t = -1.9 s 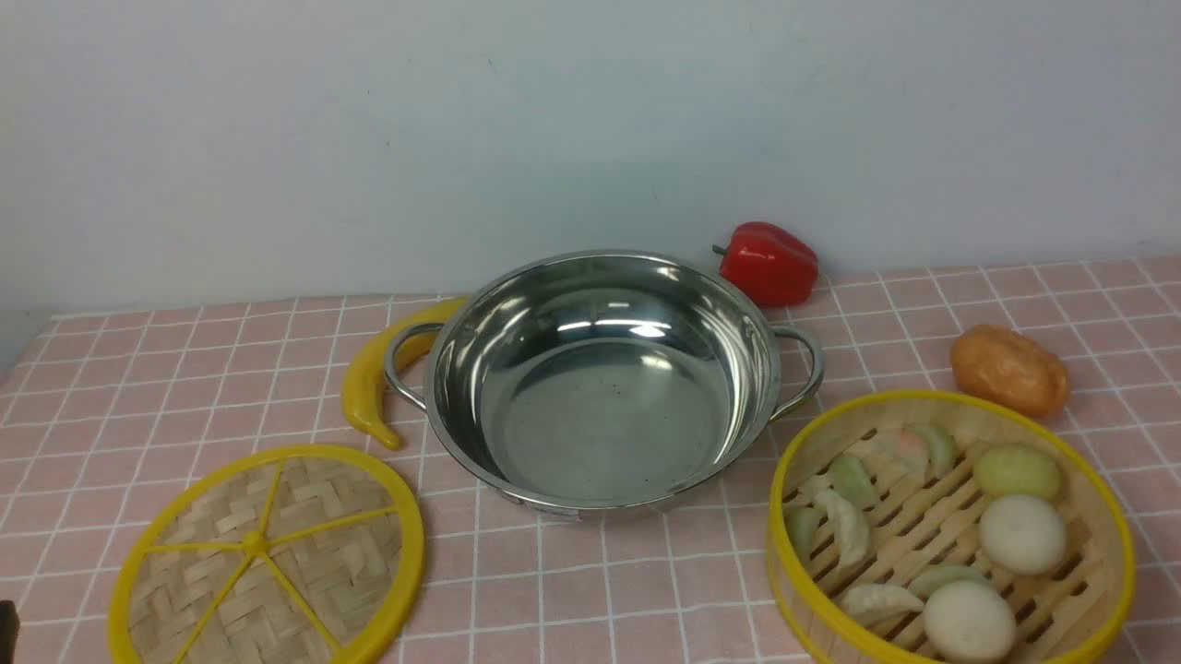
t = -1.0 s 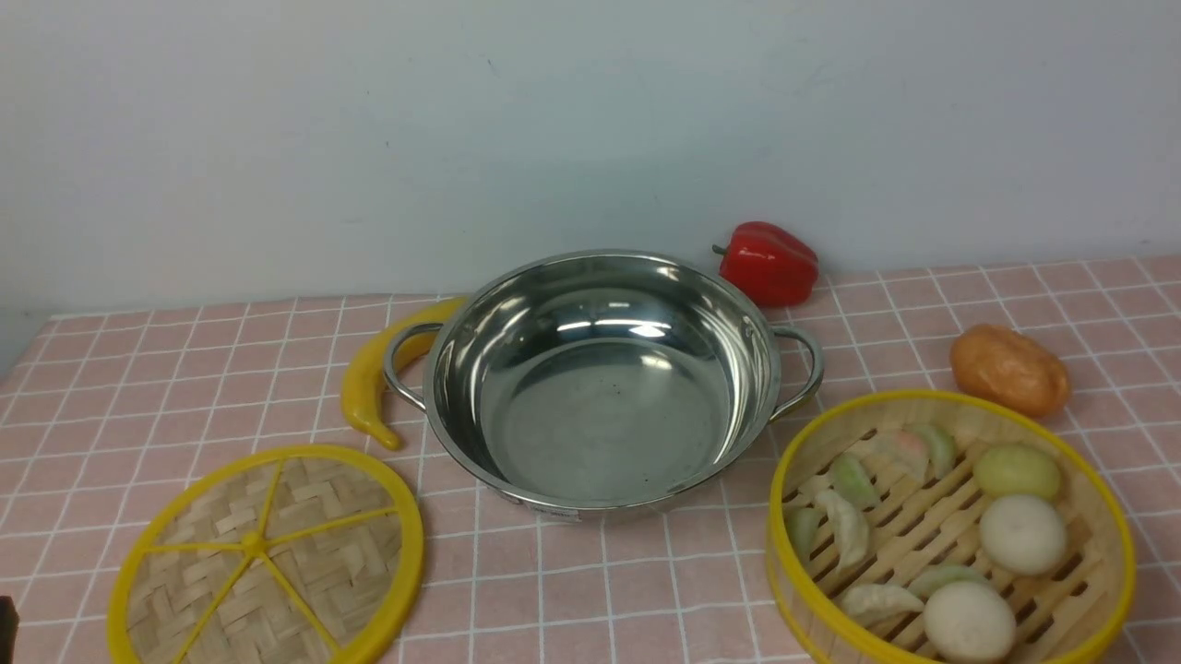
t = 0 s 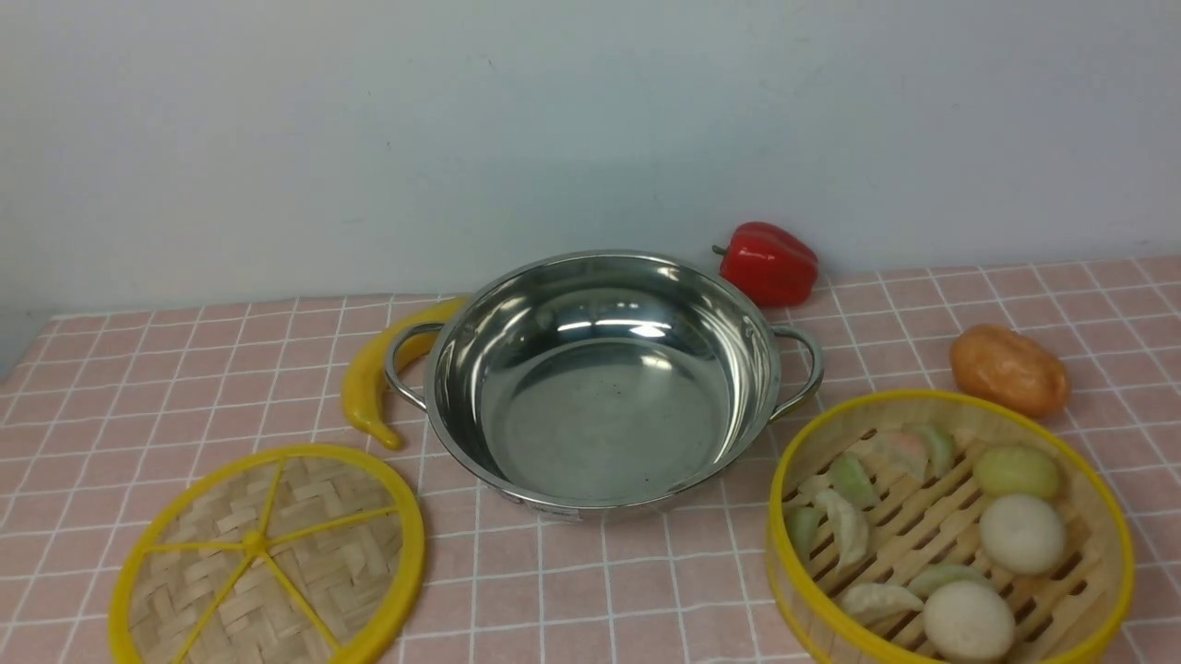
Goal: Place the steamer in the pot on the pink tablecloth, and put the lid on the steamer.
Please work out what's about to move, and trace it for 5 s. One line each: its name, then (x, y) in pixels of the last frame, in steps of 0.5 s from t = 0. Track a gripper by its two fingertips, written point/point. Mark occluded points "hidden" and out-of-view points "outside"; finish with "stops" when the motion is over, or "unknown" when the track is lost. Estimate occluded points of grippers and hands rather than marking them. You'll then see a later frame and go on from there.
bamboo steamer basket with dumplings: (950, 540) (950, 540) (950, 540) (951, 540) (990, 553) (900, 404) (689, 316) (597, 350) (601, 372) stops
robot's left gripper: outside (2, 561)/(56, 541) outside/(123, 654) (72, 662)/(124, 647) (72, 662)/(124, 648) (72, 661)/(124, 648) (72, 661)/(124, 648) (72, 660)/(124, 648) (91, 606)/(140, 597) (137, 467)/(181, 460) (231, 535)/(269, 526)
robot's right gripper: outside outside (1157, 539)/outside (1114, 546)/(1156, 555) (1143, 580)/(1159, 582) (1168, 340)/outside (757, 252)/(769, 250) (709, 302)/(719, 300) (700, 318)/(720, 315) (708, 193)/(773, 179) outside

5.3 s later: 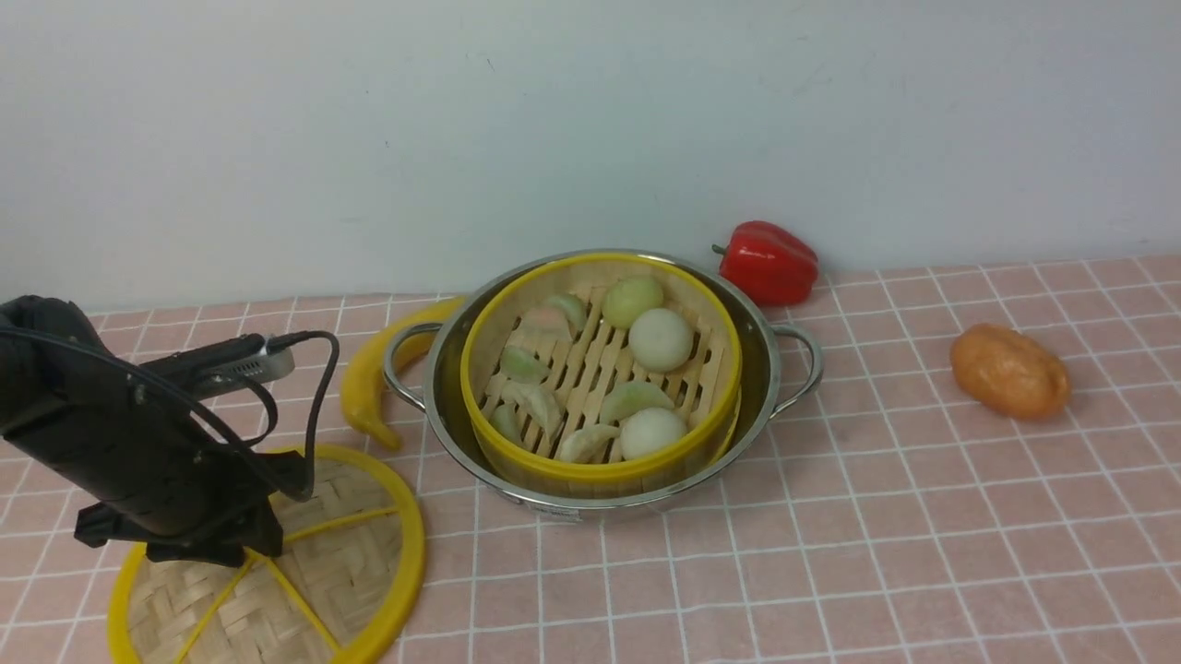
woven lid with yellow rim: (268, 566) (302, 396) (336, 225) (600, 341) (600, 345) (598, 356) stops
robot's left gripper: (245, 551)/(281, 543) (213, 533)/(234, 529) (327, 183)/(351, 186) (594, 297)/(613, 305) (594, 297)/(612, 305) (590, 313)/(608, 320) (591, 312)/(612, 320) (569, 281)/(635, 305) (344, 25)/(388, 43) (253, 264)/(253, 264) (336, 430)/(338, 432)

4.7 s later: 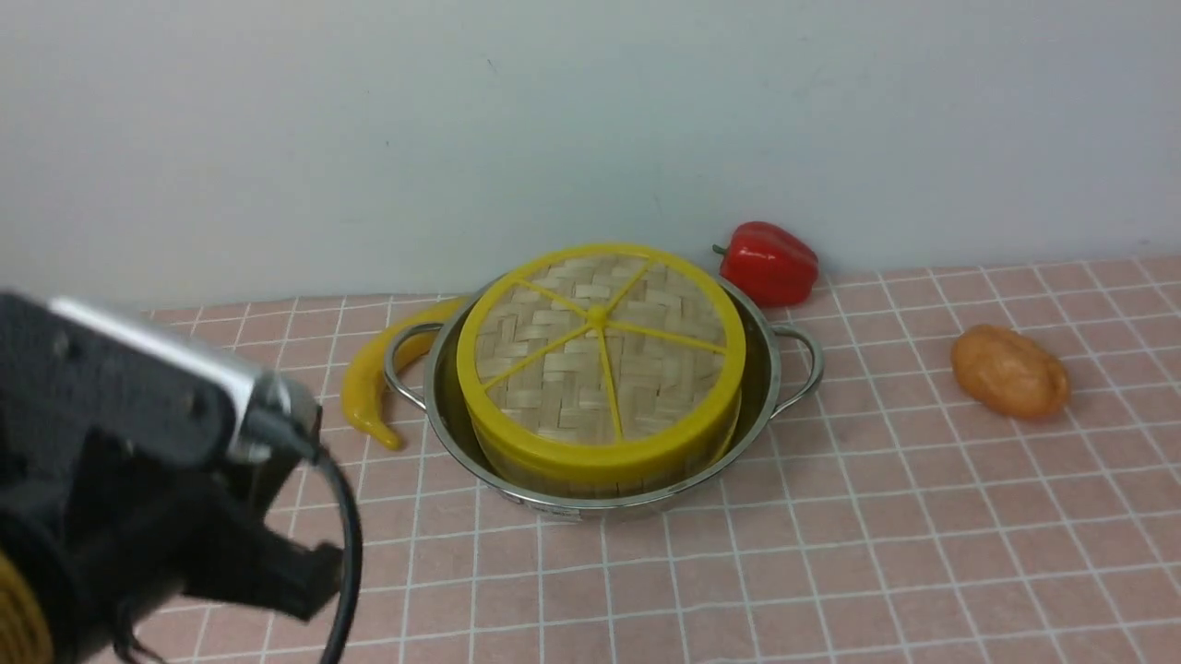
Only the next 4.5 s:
robot's left gripper: (307, 421)/(307, 421) (342, 417)/(345, 418) (38, 500)/(46, 501) outside outside outside outside stops

